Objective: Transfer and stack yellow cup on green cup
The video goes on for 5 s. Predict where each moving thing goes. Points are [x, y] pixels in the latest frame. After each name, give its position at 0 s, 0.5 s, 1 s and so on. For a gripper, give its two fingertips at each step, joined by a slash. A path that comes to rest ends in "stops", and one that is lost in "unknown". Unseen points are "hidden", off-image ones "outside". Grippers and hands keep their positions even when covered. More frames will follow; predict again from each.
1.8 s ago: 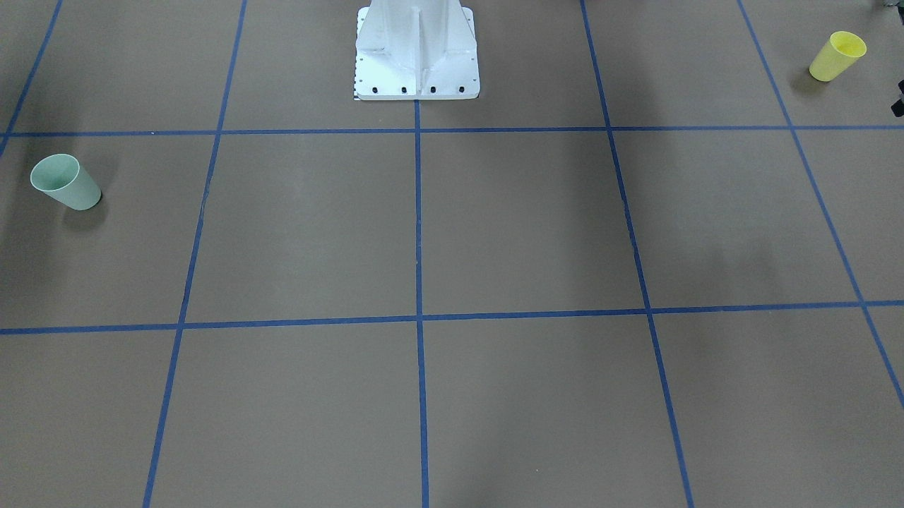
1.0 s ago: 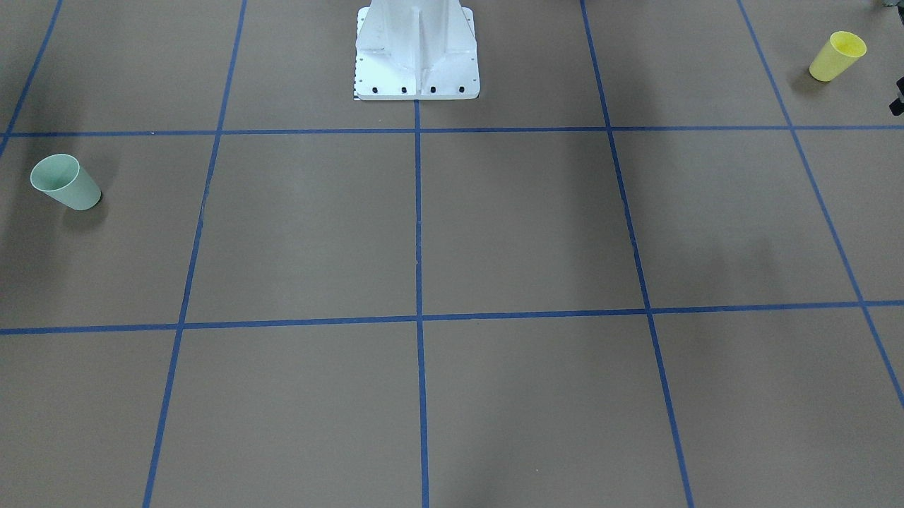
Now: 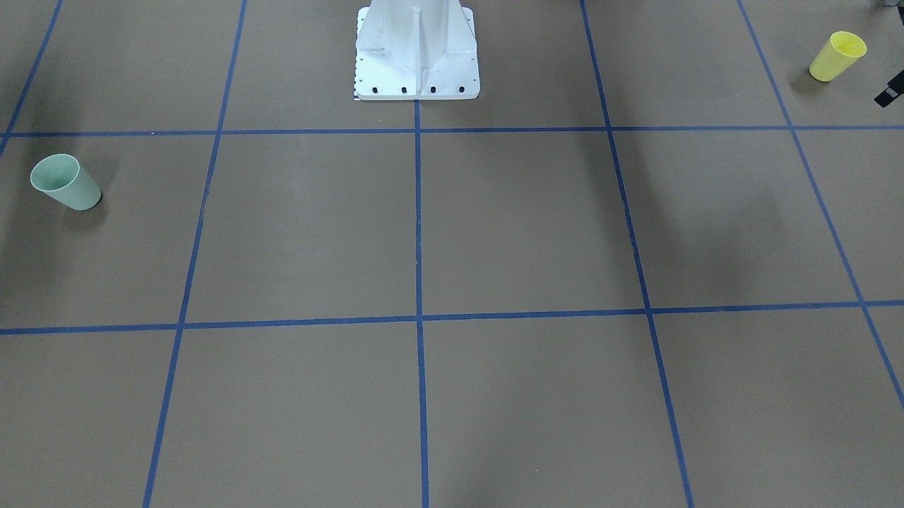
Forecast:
robot's left gripper: outside/[879, 104] [894, 46]/[876, 68] [900, 44]/[900, 68] outside outside [869, 97]/[878, 135] [842, 72]/[861, 107] [797, 58]/[822, 87] [800, 52]/[827, 78] [821, 48]/[848, 74] [827, 51]/[850, 74]

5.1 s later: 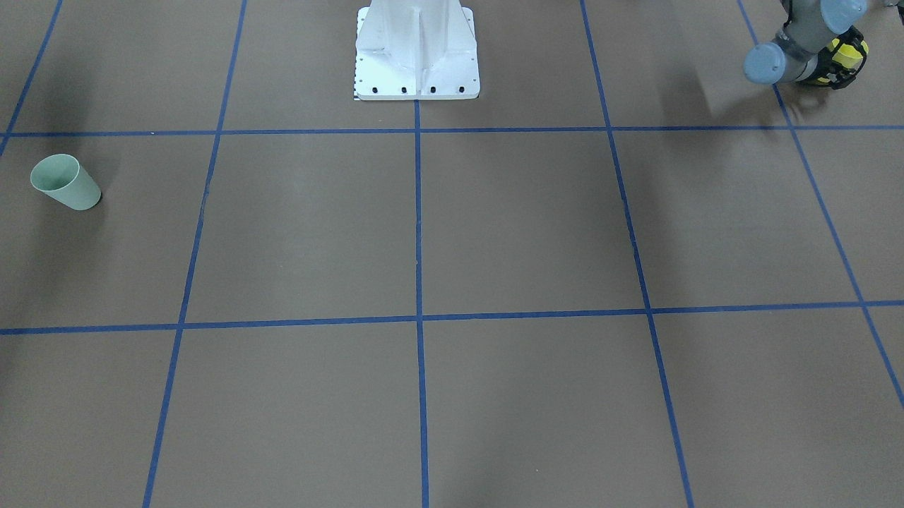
yellow cup: [836, 56] hidden hidden hidden hidden hidden hidden hidden hidden [644, 306] [530, 283]
robot's left gripper: [830, 52]/[850, 73] [877, 36]/[894, 57] outside outside outside outside outside outside [858, 301]/[818, 313] [662, 326]/[621, 321] [519, 311]/[483, 291]
robot's right gripper: outside outside outside outside outside outside outside outside outside [8, 201]/outside [126, 205]/[62, 230]

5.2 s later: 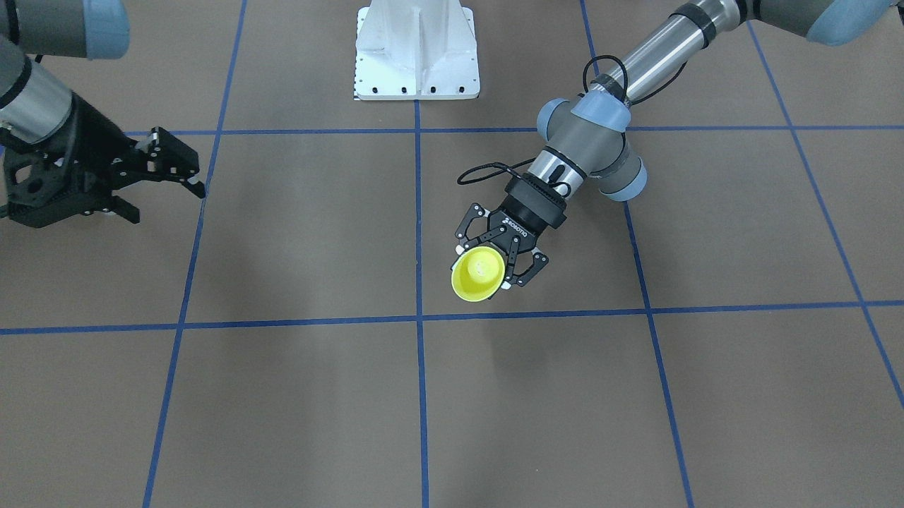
yellow cup: [479, 272] [452, 246] [425, 220] [398, 195] [393, 188] [389, 180] [376, 155] [374, 152] [375, 154] [370, 156] [364, 158]
robot's left gripper: [485, 298]/[453, 273] [435, 256]/[407, 225] [416, 233]/[388, 204] [401, 227]/[374, 198] [398, 224]/[371, 197] [386, 208]/[362, 179] [368, 183]/[349, 150] [375, 191]/[355, 159] [371, 188]/[352, 156] [367, 187]/[348, 155] [362, 188]/[344, 157]
robot's right gripper: [198, 195]/[137, 218] [312, 169]/[256, 187] [343, 166]/[287, 183] [362, 169]/[307, 184] [376, 172]/[323, 185] [375, 176]/[323, 189] [375, 175]/[324, 187] [364, 160]/[313, 174] [357, 160]/[309, 173] [364, 155]/[320, 167] [363, 155]/[332, 163]

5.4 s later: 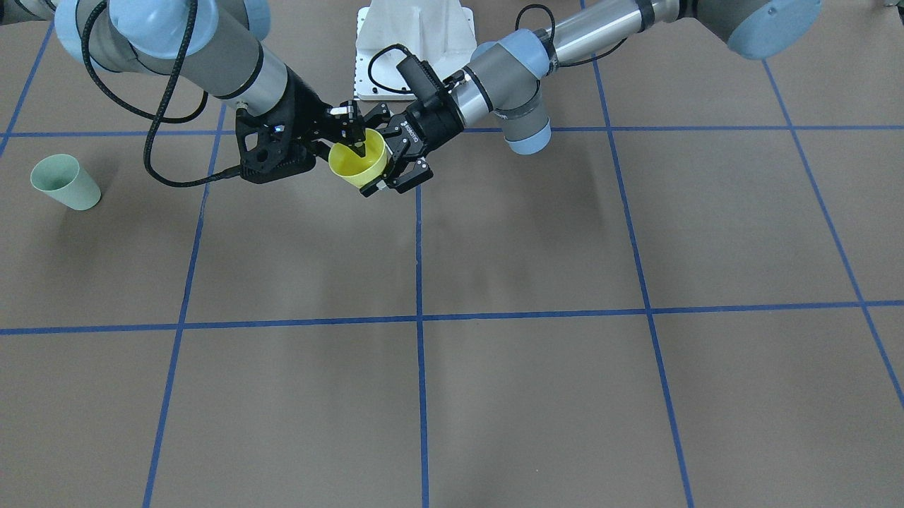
yellow cup: [360, 159] [361, 156] [362, 153] [362, 148] [336, 153] [257, 177] [159, 166] [59, 152] [29, 150] stops
robot's left gripper: [359, 192]/[341, 162] [359, 189]/[341, 159] [363, 189]/[346, 160] [362, 188]/[345, 158] [362, 180]/[338, 138] [368, 184]/[340, 143] [420, 227]/[376, 197] [521, 324]/[465, 306] [591, 367]/[534, 352] stops
robot's right gripper: [364, 153]/[334, 162] [357, 156]/[339, 161] [354, 159]/[337, 164] [348, 161]/[342, 162] [325, 164]/[322, 165] [241, 185]/[239, 186] [76, 180]/[74, 179] outside outside [6, 156]/[5, 156] [14, 152]/[12, 151]

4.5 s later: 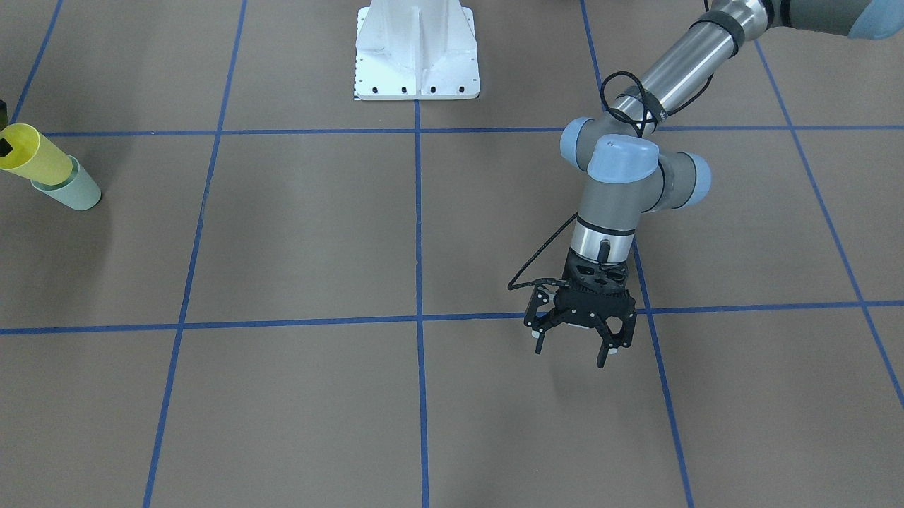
yellow cup: [34, 155] [36, 152] [39, 153] [47, 163] [55, 174] stops
robot's left gripper: [597, 366]/[540, 353] [595, 363]/[538, 351] [594, 363]/[536, 350] [592, 361]/[534, 348] [591, 359]/[533, 346] [640, 352]/[581, 342] [784, 341]/[723, 336] outside/[876, 300] outside outside outside
robot's right gripper: [7, 156]/[5, 156] [14, 151]/[12, 151] [6, 154]/[4, 154] [8, 157]/[6, 157] [13, 161]/[3, 160] [31, 163]/outside [29, 197]/outside outside outside outside outside

